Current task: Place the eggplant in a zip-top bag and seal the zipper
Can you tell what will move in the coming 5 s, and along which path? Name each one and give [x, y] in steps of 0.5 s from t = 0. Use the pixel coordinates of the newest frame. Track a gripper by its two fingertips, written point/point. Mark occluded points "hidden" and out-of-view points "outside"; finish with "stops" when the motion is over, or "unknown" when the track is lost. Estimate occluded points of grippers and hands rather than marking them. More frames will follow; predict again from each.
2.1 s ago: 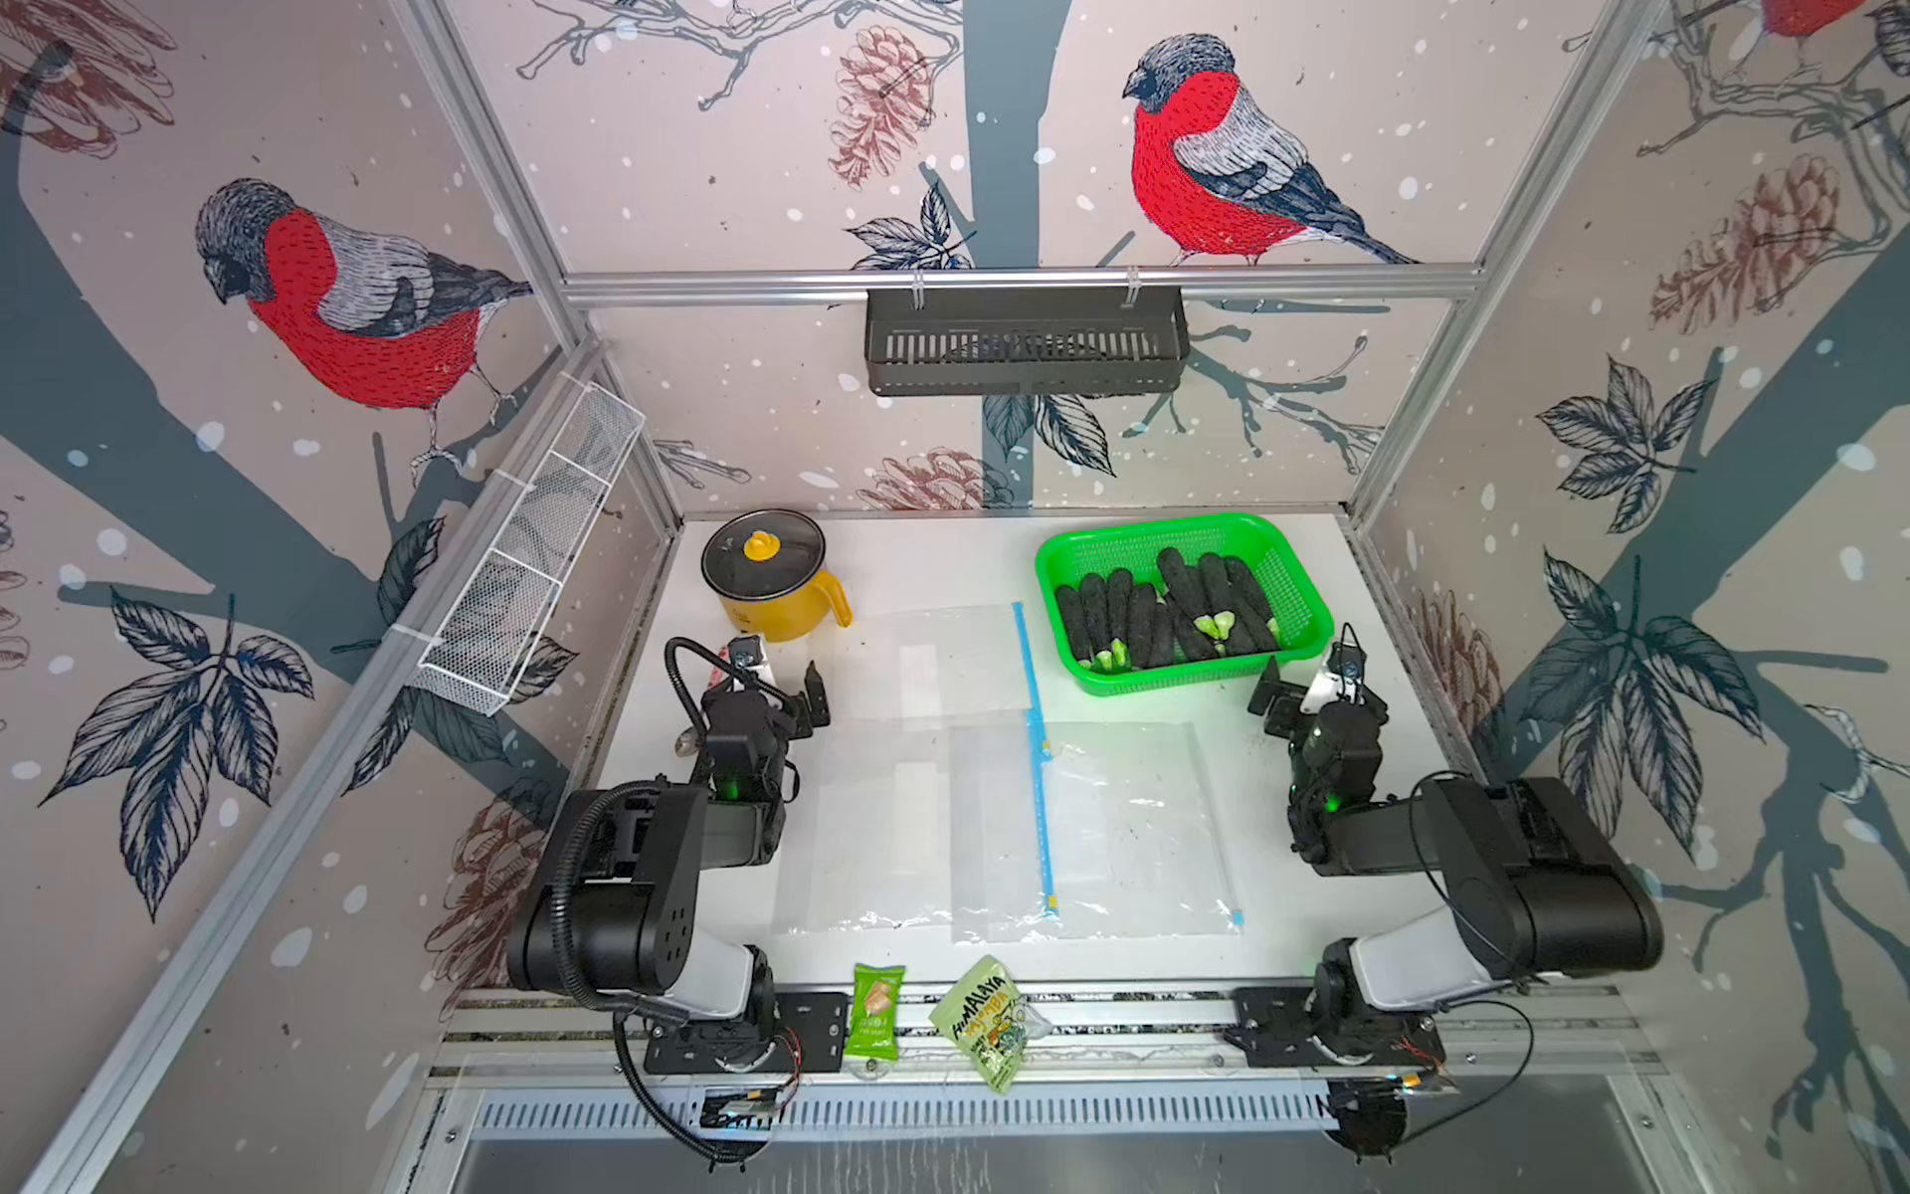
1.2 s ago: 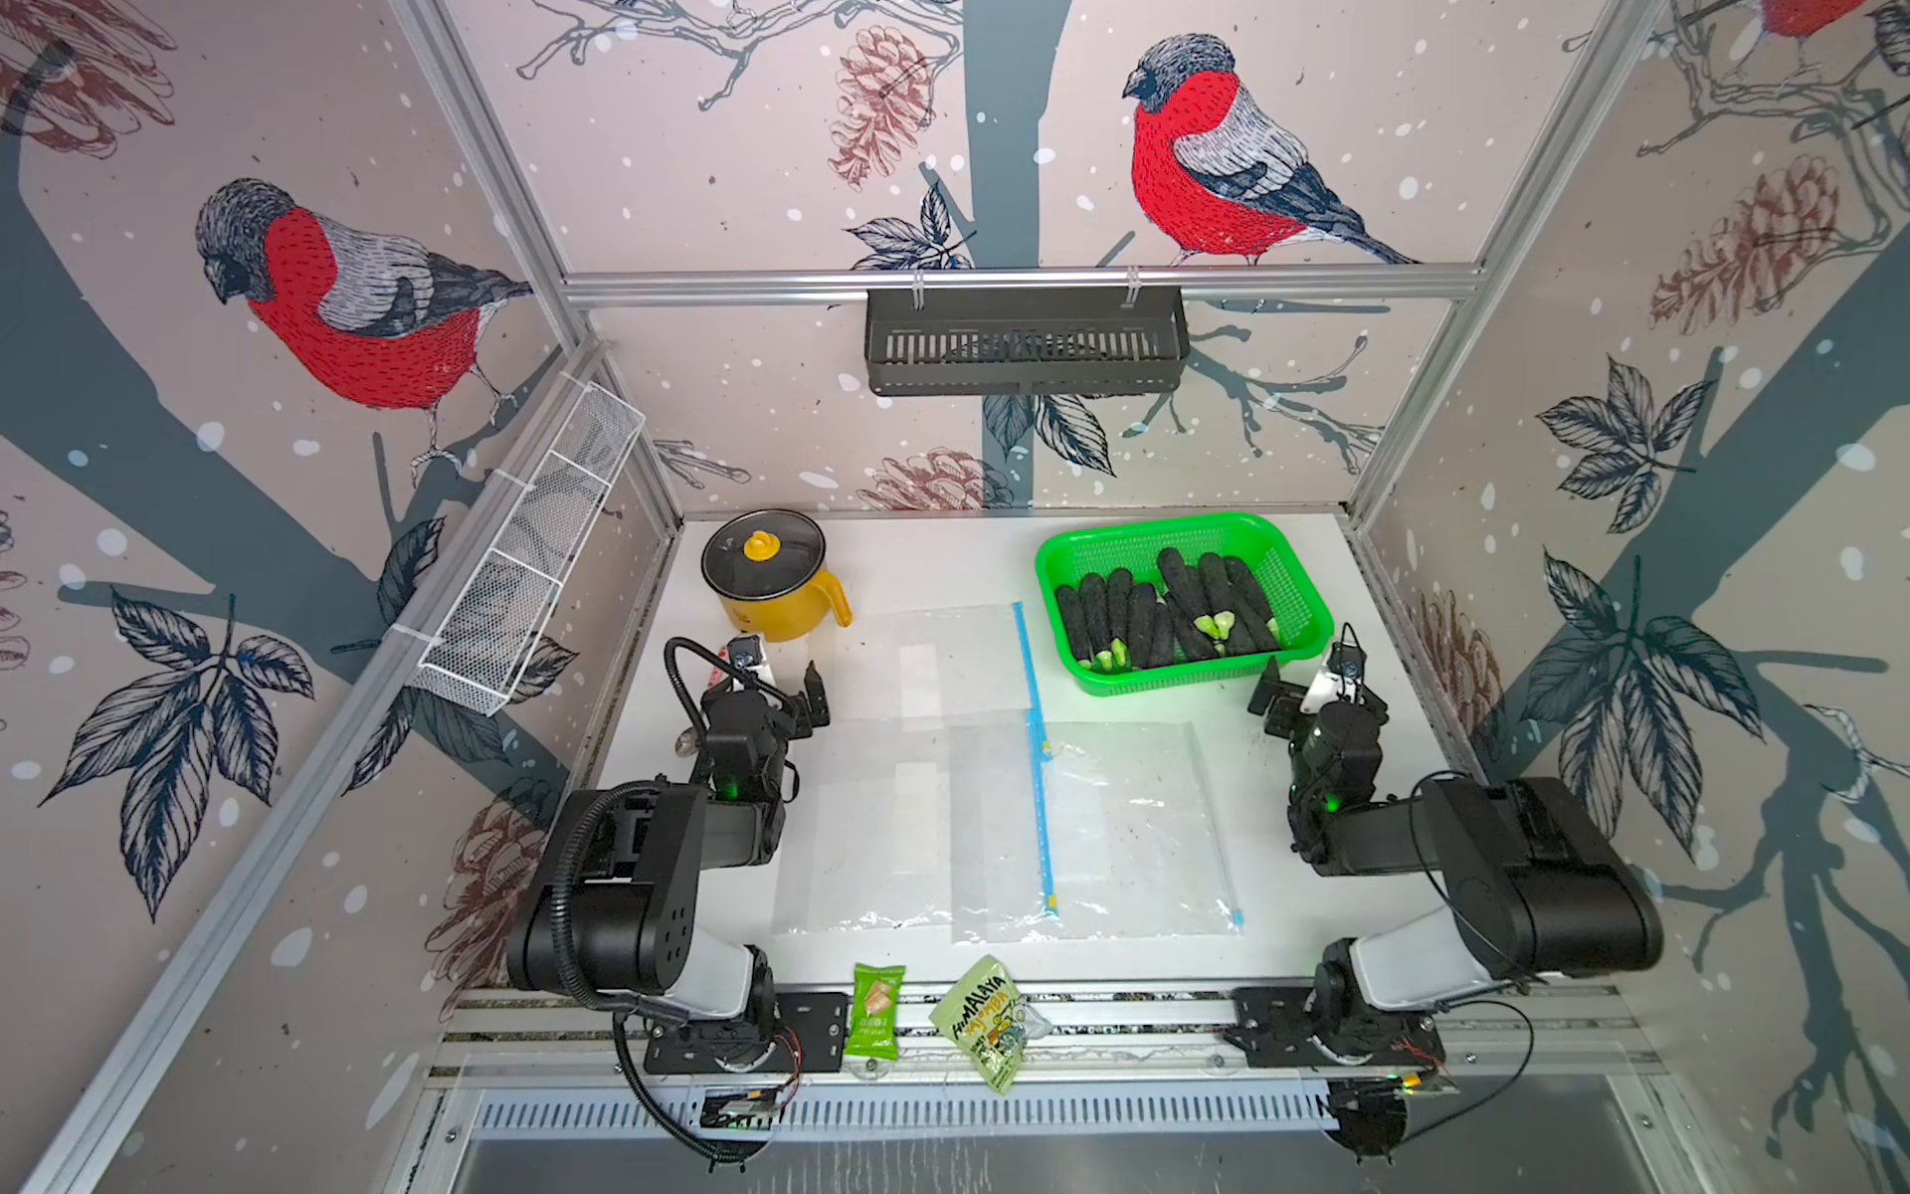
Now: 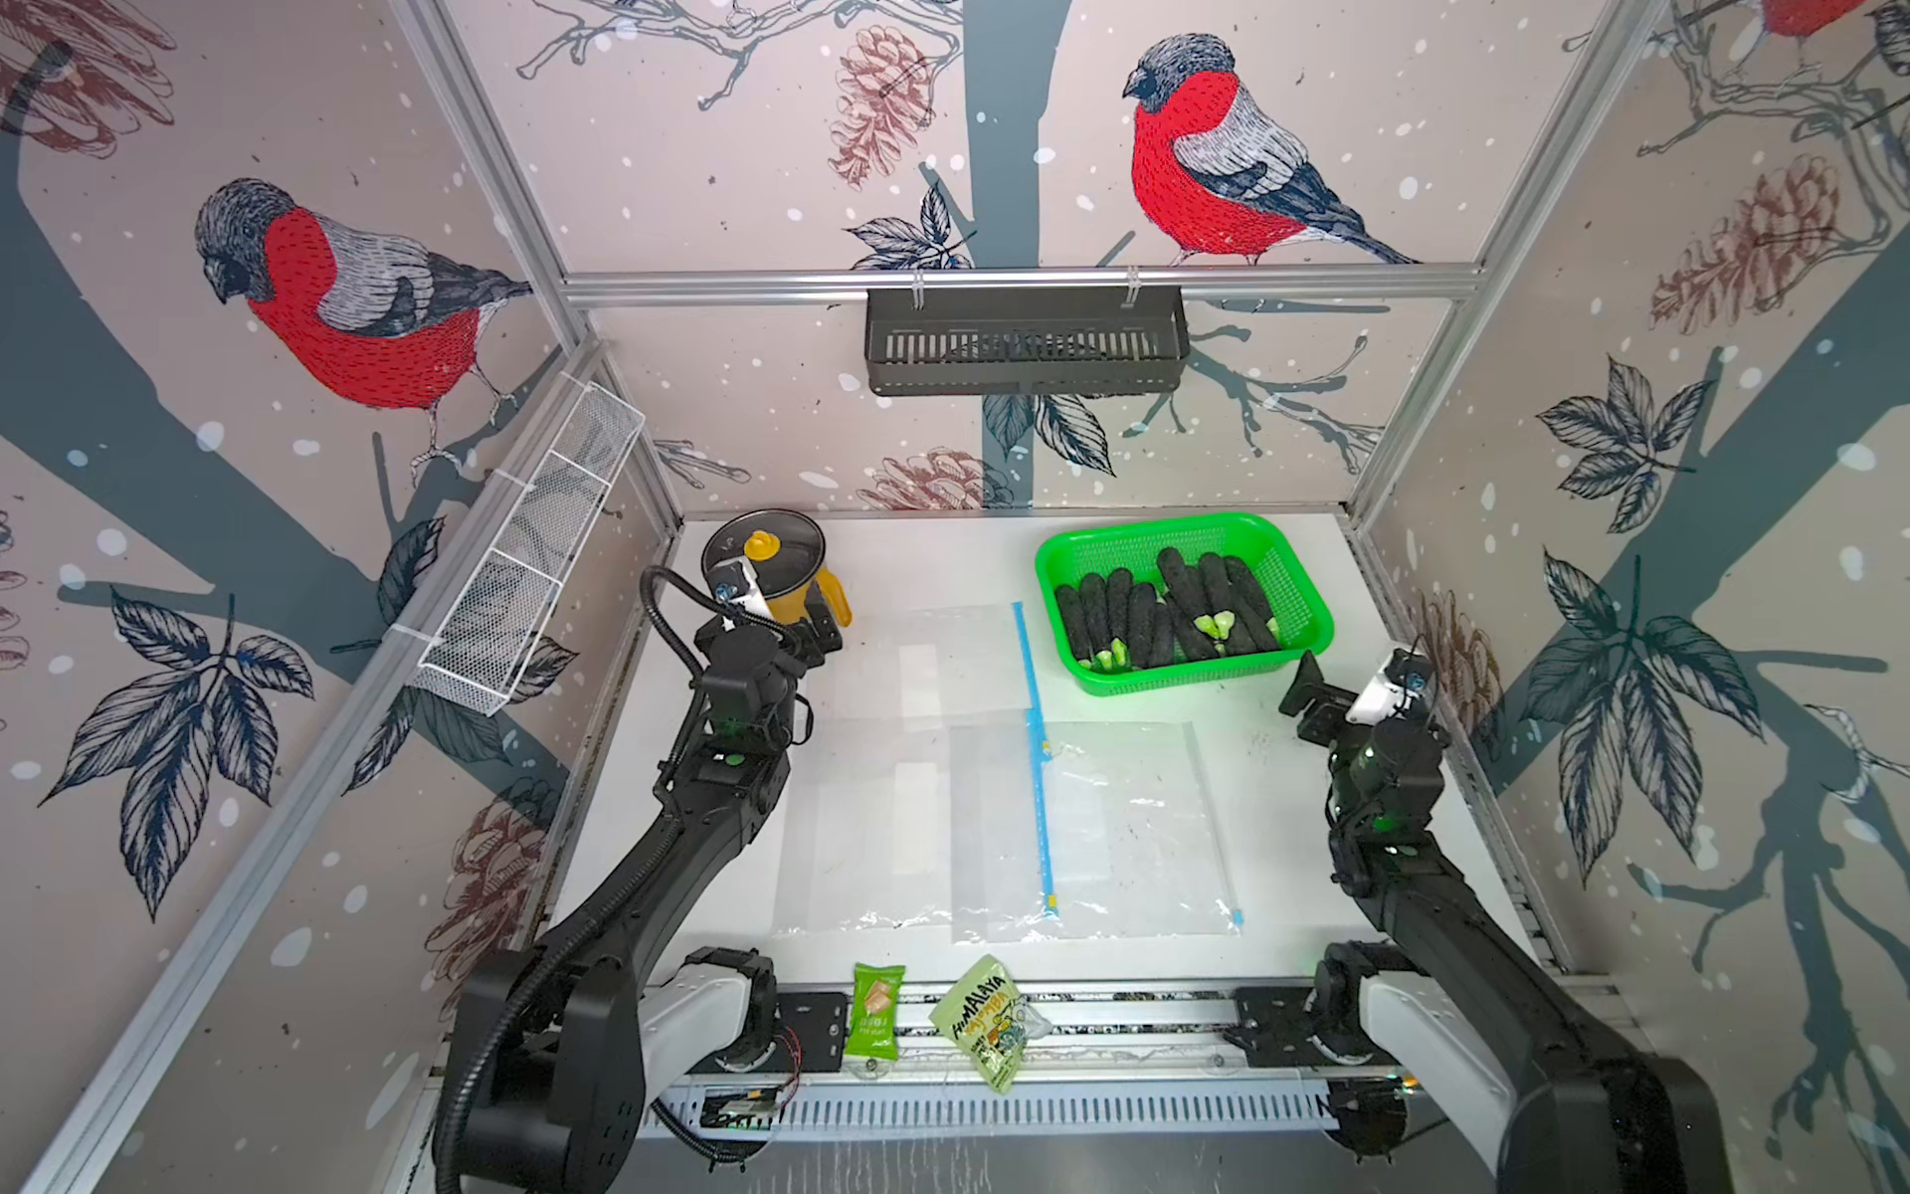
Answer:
robot's left gripper: [741, 602]/[817, 581] [847, 625]/[922, 600] [1015, 682]/[1093, 680] [1140, 731]/[1220, 748] [1160, 762]/[1233, 785] [1158, 768]/[1225, 791] [1164, 772]/[1217, 791] [1163, 776]/[1207, 793] [1170, 776]/[1186, 783] [1151, 777]/[1187, 790] [1156, 784]/[1199, 800]
robot's right gripper: [1310, 656]/[1389, 681] [1291, 620]/[1369, 640] [1258, 590]/[1330, 604] [1286, 594]/[1352, 616] [1280, 604]/[1345, 629] stops

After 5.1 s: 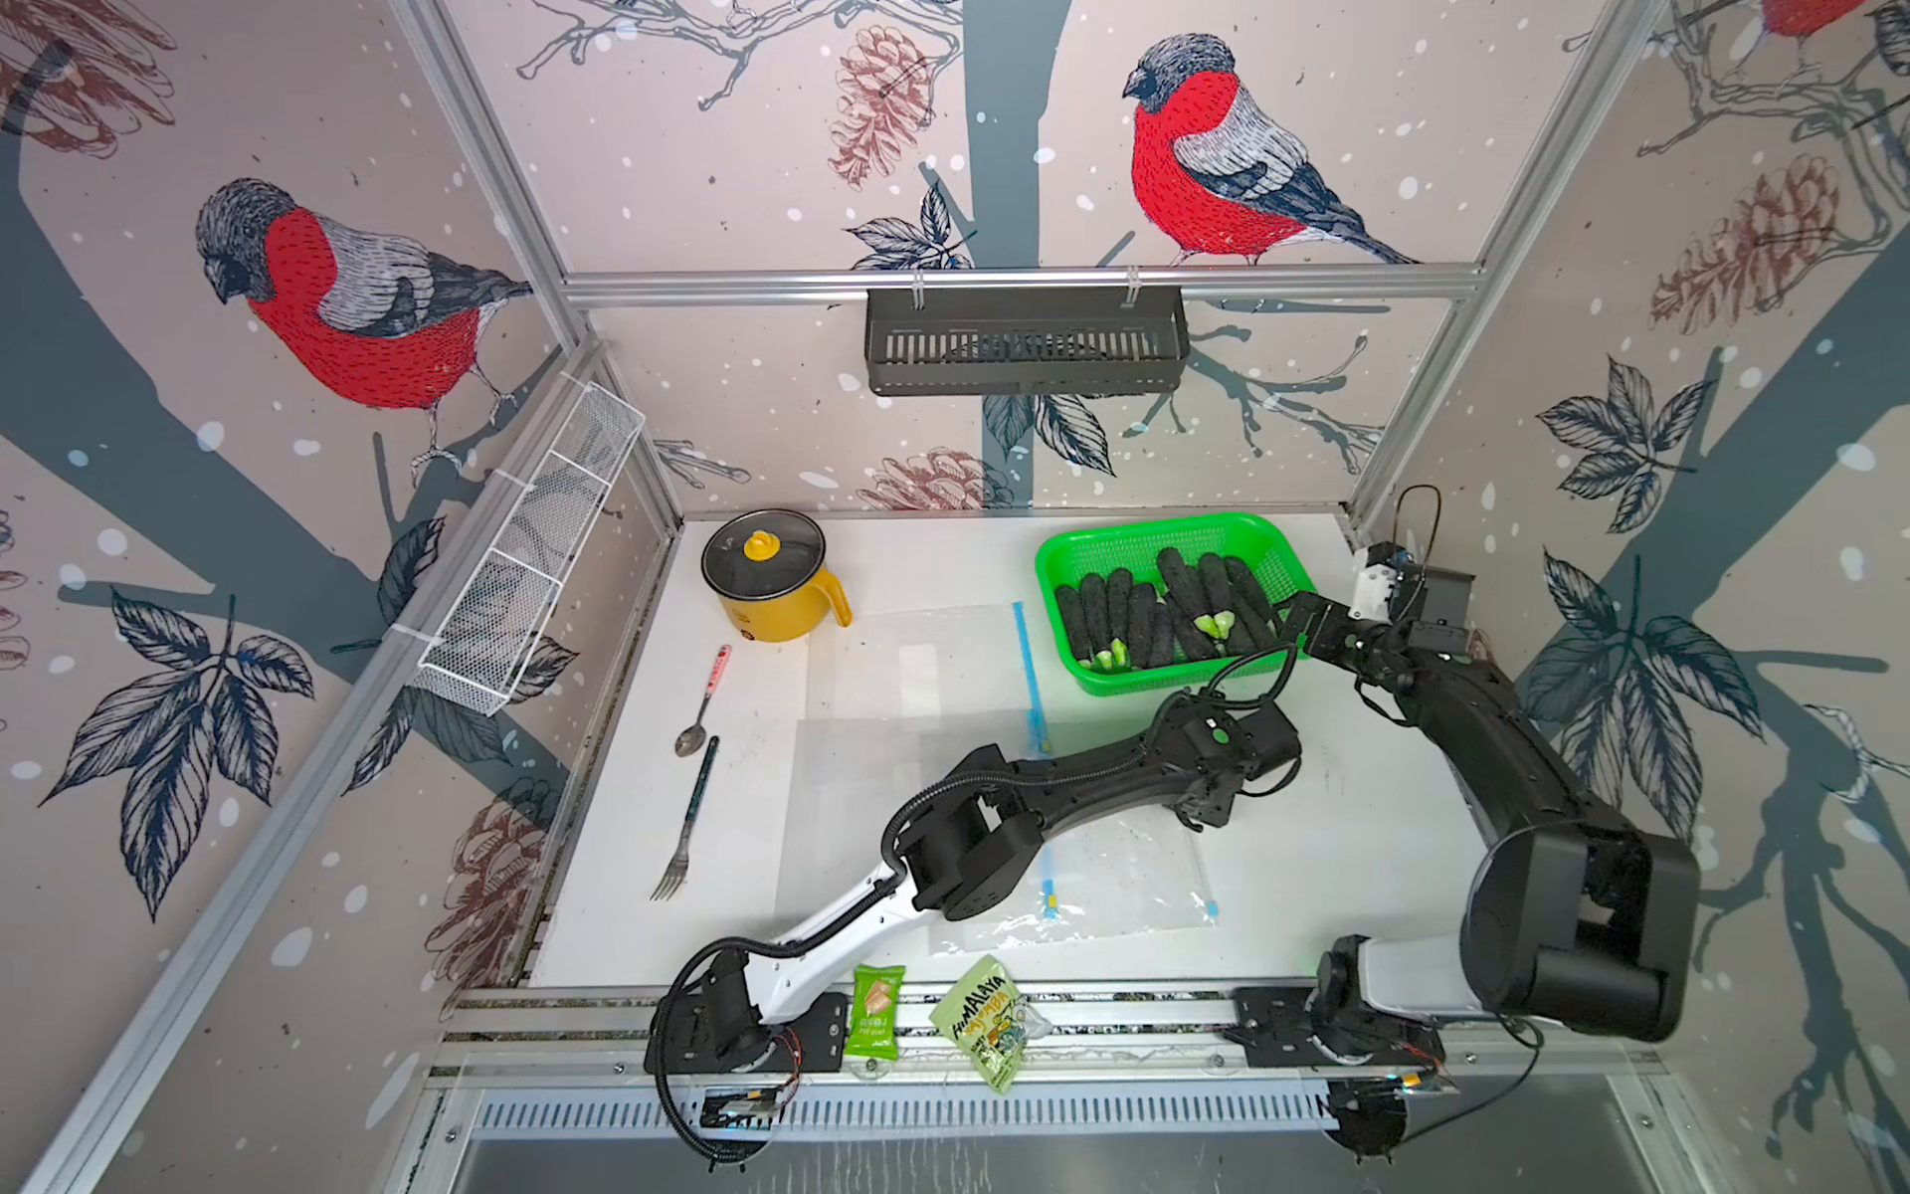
clear zip-top bag: [1068, 833] [1065, 833] [1064, 833] [1063, 833] [1059, 833] [1050, 830] [1036, 827] [1006, 827] [982, 824] stops
robot's left gripper: [1157, 784]/[1199, 800] [1169, 783]/[1179, 787] [1152, 781]/[1190, 794] [1158, 788]/[1190, 800] [1162, 793]/[1177, 798] [1163, 790]/[1165, 791] [1148, 786]/[1149, 787] [1121, 773]/[1123, 774] [1086, 766]/[1088, 766] stops
robot's right gripper: [1275, 611]/[1337, 635] [1275, 611]/[1337, 635] [1275, 611]/[1337, 635] [1274, 611]/[1337, 635] [1274, 611]/[1337, 635] [1274, 611]/[1337, 635] [1242, 625]/[1299, 643] [1188, 678]/[1239, 681] [1127, 755]/[1168, 746] [1105, 789]/[1141, 780] [1098, 788]/[1119, 785]

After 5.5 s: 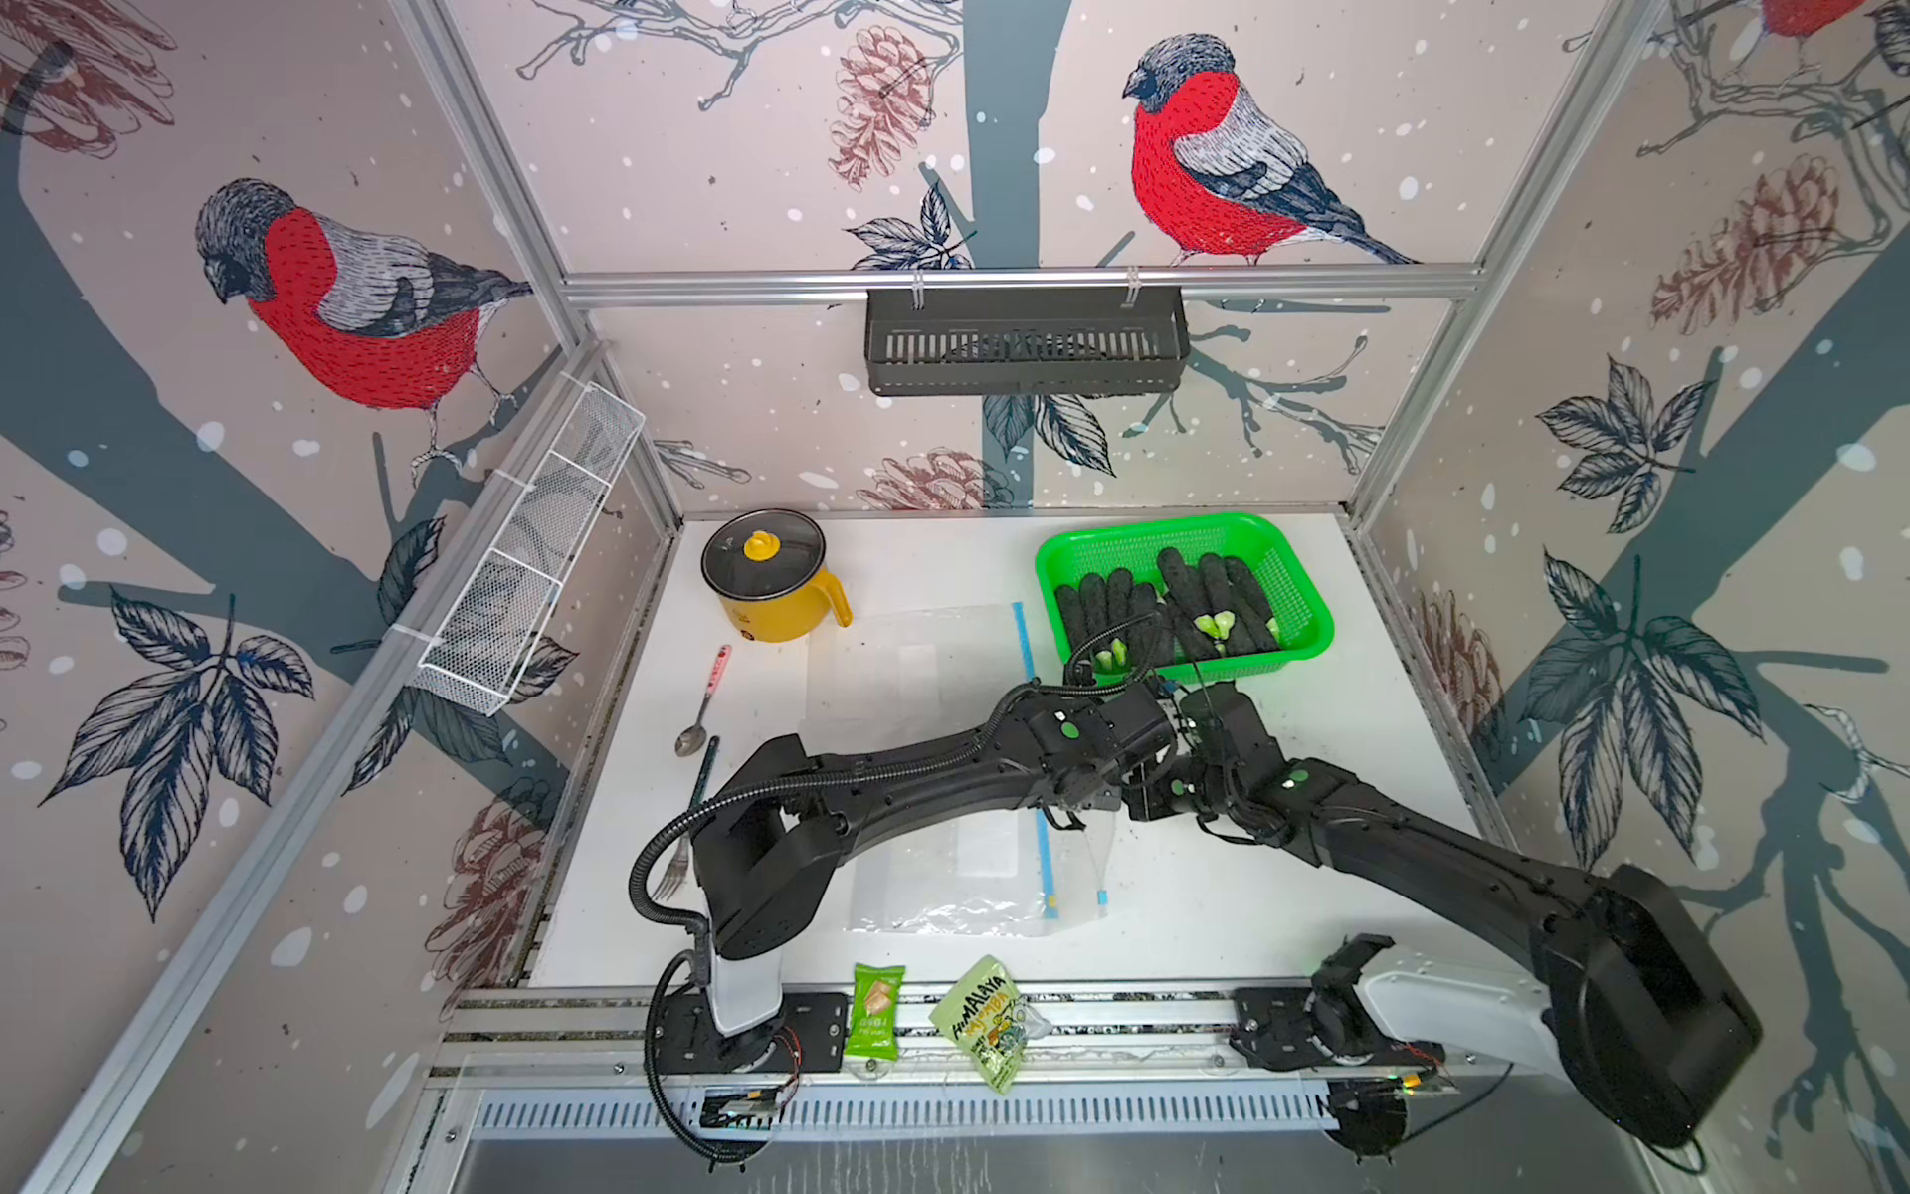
clear zip-top bag: [982, 827] [973, 824] [978, 822] [980, 819] [975, 801] [968, 759] [965, 722] [965, 697] [959, 696] [941, 694] [925, 697]
robot's left gripper: [1074, 777]/[1076, 778] [1076, 778]/[1078, 778] [1068, 782]/[1074, 782] [1056, 787]/[1071, 789] [1045, 754]/[1047, 755] [1012, 676]/[1014, 676] [988, 646]/[990, 647] [976, 625]/[978, 625] [972, 624]/[974, 624] [949, 638]/[951, 638] [934, 653]/[937, 653]
robot's right gripper: [1103, 781]/[1105, 781] [1091, 785]/[1104, 782] [1088, 774]/[1090, 774] [1087, 770]/[1089, 770] [1087, 745]/[1089, 745] [1056, 674]/[1057, 674] [1075, 649]/[1076, 649] [1073, 627]/[1100, 621] [1171, 574]/[1220, 580] [1182, 561]/[1214, 565] [1168, 567]/[1198, 568]

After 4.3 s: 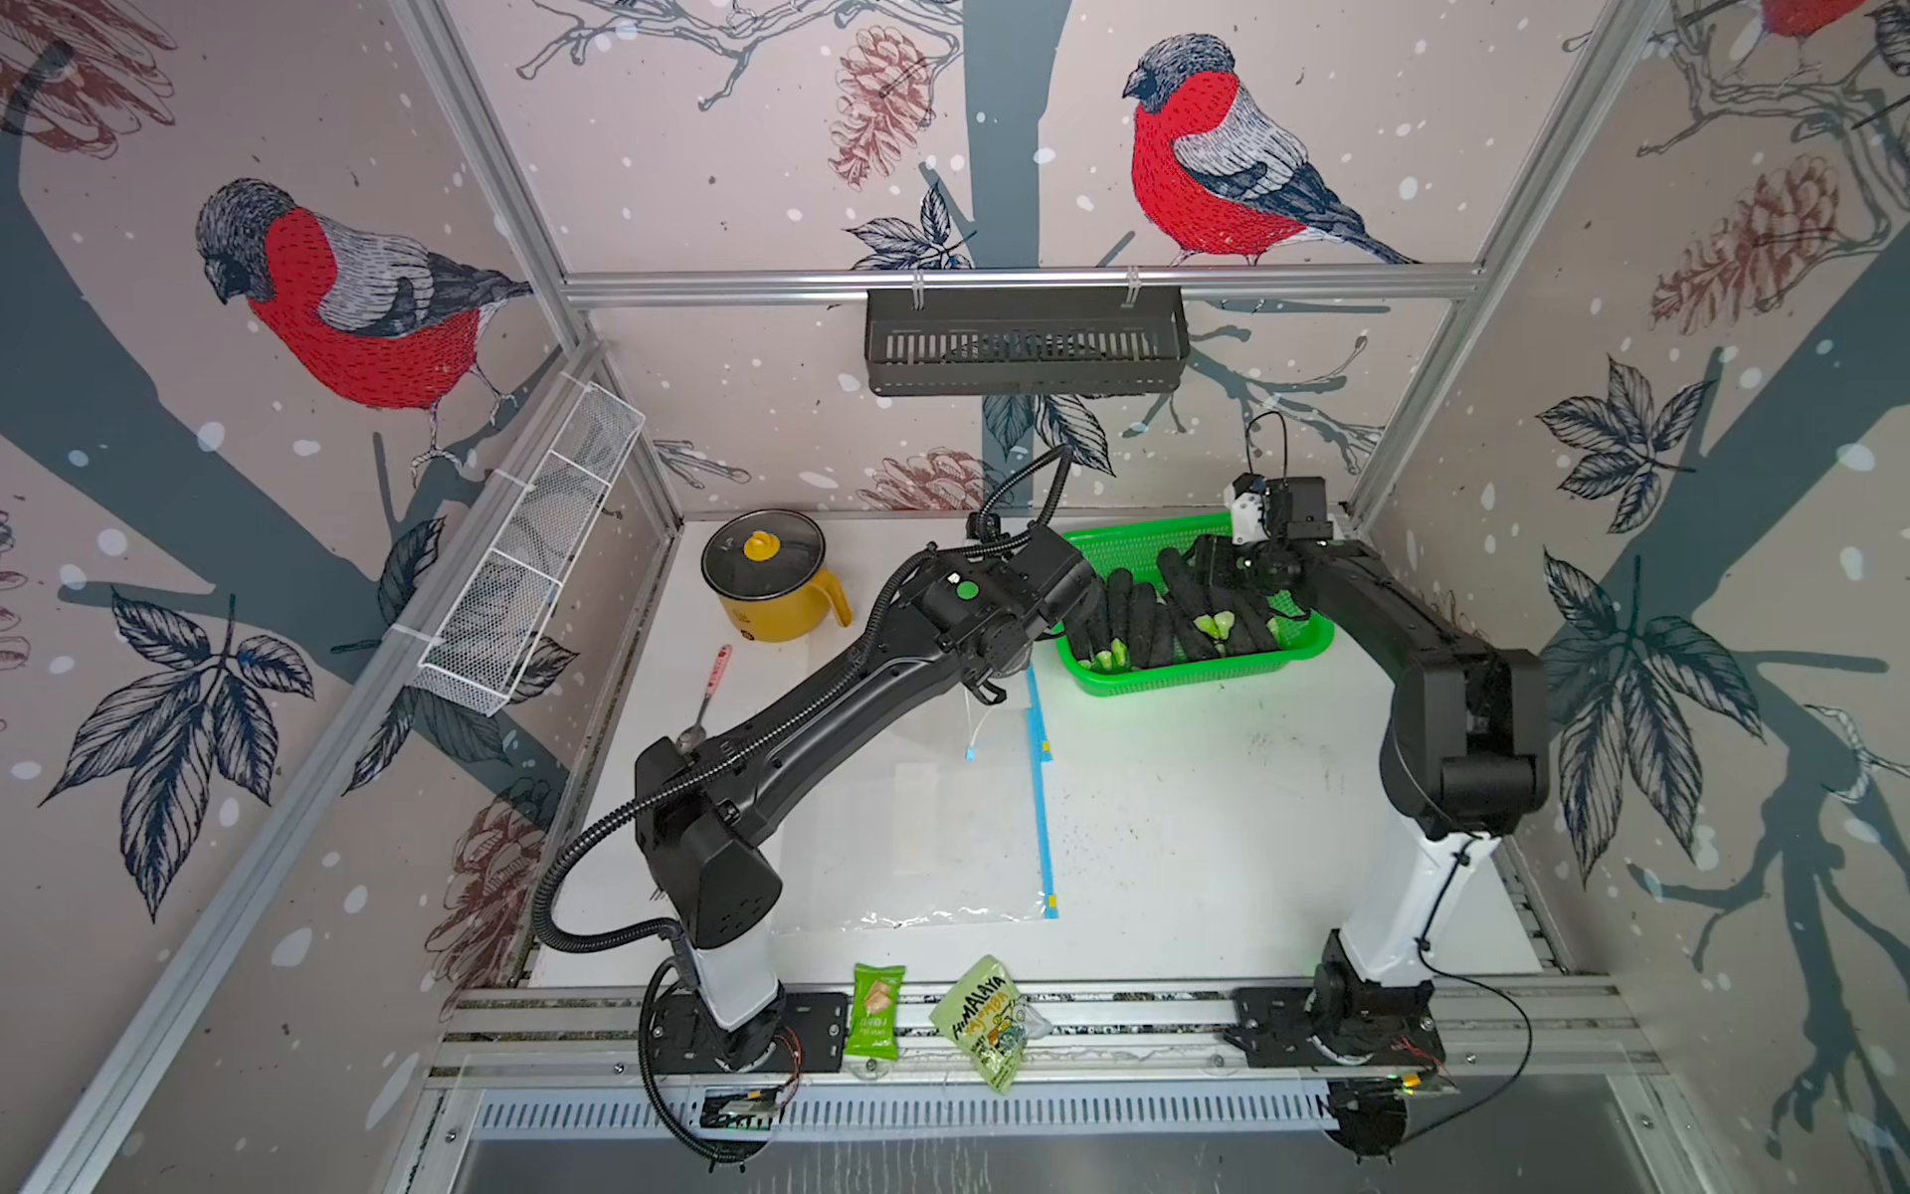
dark eggplant with green stem: [1185, 591] [1185, 591] [1188, 588] [1194, 582] [1203, 570] [1153, 588] [1117, 589] [1085, 585] [1054, 582] [1046, 584] [1034, 603]
robot's left gripper: [964, 627]/[966, 628] [929, 652]/[932, 652] [962, 667]/[964, 667] [984, 661]/[986, 661] [995, 649]/[998, 649] [1012, 641]/[1015, 641] [1015, 629]/[1017, 629] [1013, 627]/[1016, 626] [1011, 623]/[1013, 622] [1011, 619]/[1013, 618] [998, 607]/[1000, 606]
robot's right gripper: [1183, 561]/[1222, 567] [1170, 562]/[1200, 564] [1162, 572]/[1190, 572] [1173, 558]/[1190, 559] [1184, 547]/[1200, 548] [1143, 557]/[1159, 556] [1109, 559]/[1121, 556] [1073, 544]/[1083, 543] [1048, 552]/[1058, 551] [1032, 556]/[1042, 555] [1030, 577]/[1043, 574]

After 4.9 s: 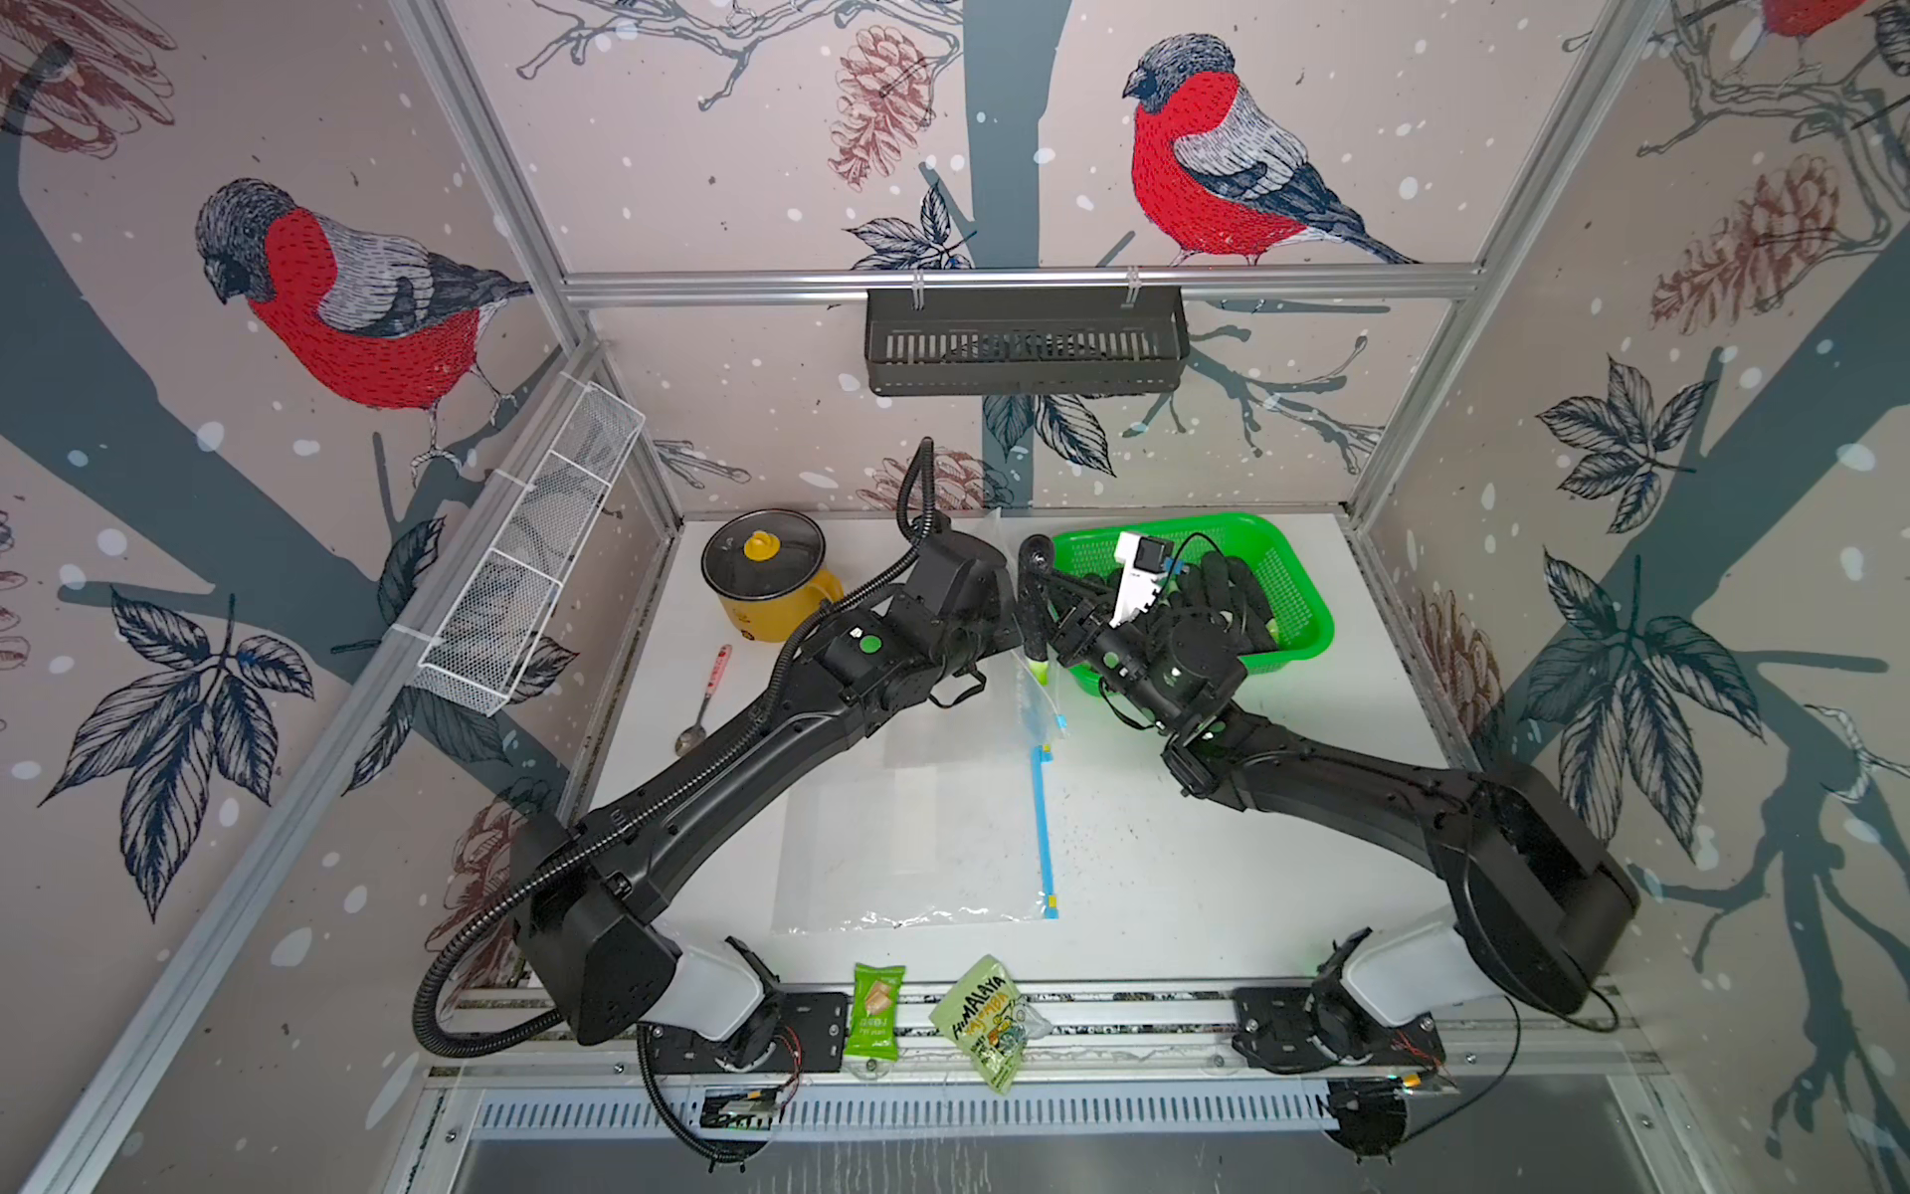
clear zip-top bag: [973, 681] [973, 675] [976, 660] [963, 650] [914, 648] [891, 657] [911, 665] [938, 672] [953, 673] [957, 665] [965, 649]
dark eggplant with green stem: [1036, 603] [1030, 603] [1009, 627] [974, 682] [907, 686] [896, 695] [907, 704] [918, 711] [923, 713] [932, 709] [950, 703]
dark eggplant with green stem: [1218, 591] [1218, 591] hidden hidden [1218, 591] [1218, 591] [1218, 591] [1218, 591] [1216, 580] [1185, 548] [1081, 555]
robot's left gripper: [1002, 608]/[1004, 608] [997, 605]/[999, 604] [990, 598]/[992, 597] [985, 592]/[988, 591] [920, 586]/[922, 585] [884, 614]/[887, 614] [956, 630]/[959, 629] [984, 629]/[986, 629] [990, 632]/[992, 632] [1001, 623]/[1003, 622] [1005, 605]/[1007, 604]
robot's right gripper: [1029, 573]/[1042, 571] [1017, 579]/[1033, 575] [1025, 565]/[1052, 554] [1043, 553]/[1069, 542] [1131, 549]/[1179, 548] [1195, 551]/[1244, 561] [1208, 560]/[1243, 566] [1202, 582]/[1231, 586] [1207, 581]/[1226, 584] [1174, 539]/[1194, 540] [1066, 558]/[1084, 552]

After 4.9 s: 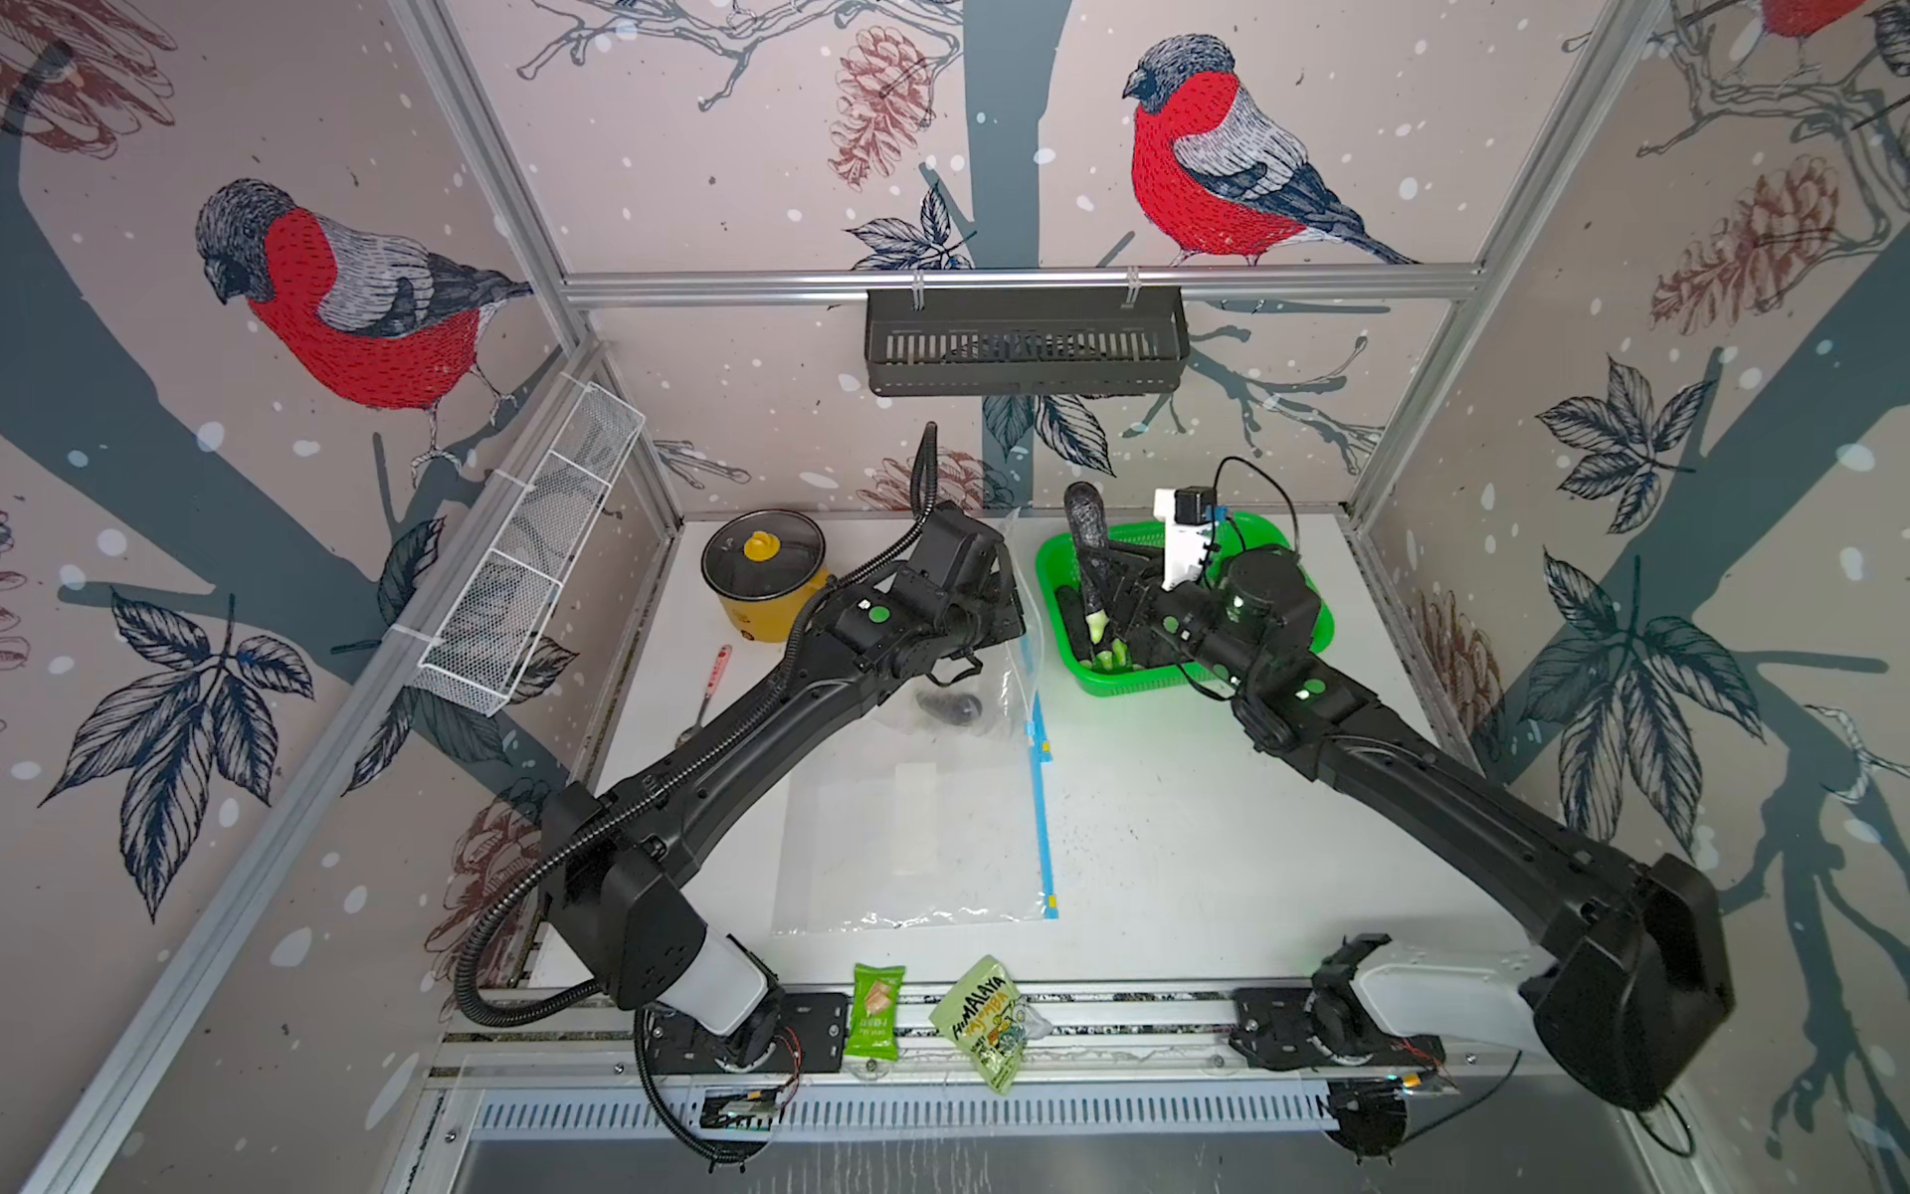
clear zip-top bag: [964, 651] [970, 642] [967, 639] [958, 636] [958, 636] [958, 636] [958, 629] [961, 615] [952, 576] [954, 609] [956, 641]
dark eggplant with green stem: [946, 704] [964, 698] [972, 698] [958, 701] [948, 706] [941, 698] [940, 688] [952, 675] [952, 642] [944, 662] [939, 680]
dark eggplant with green stem: [1089, 555] [1047, 555] [1026, 574] [1009, 591] [1014, 594] [998, 635] [989, 652] [994, 651] [979, 618] [971, 643] [966, 667]
robot's left gripper: [1005, 606]/[1007, 606] [1003, 598]/[1005, 597] [996, 593]/[998, 592] [981, 584]/[983, 583] [977, 586]/[979, 586] [979, 588]/[981, 587] [976, 584]/[978, 583] [969, 577]/[971, 576] [927, 539]/[929, 538] [935, 561]/[937, 560] [984, 591]/[986, 591]
robot's right gripper: [1080, 551]/[1099, 546] [1039, 555]/[1057, 549] [1016, 576]/[1034, 568] [1002, 594]/[1020, 587] [1001, 595]/[1023, 585] [998, 591]/[1021, 578] [1015, 582]/[1039, 571] [1006, 584]/[1015, 580] [997, 540]/[999, 539] [1009, 558]/[1023, 552] [1129, 544]/[1175, 544]

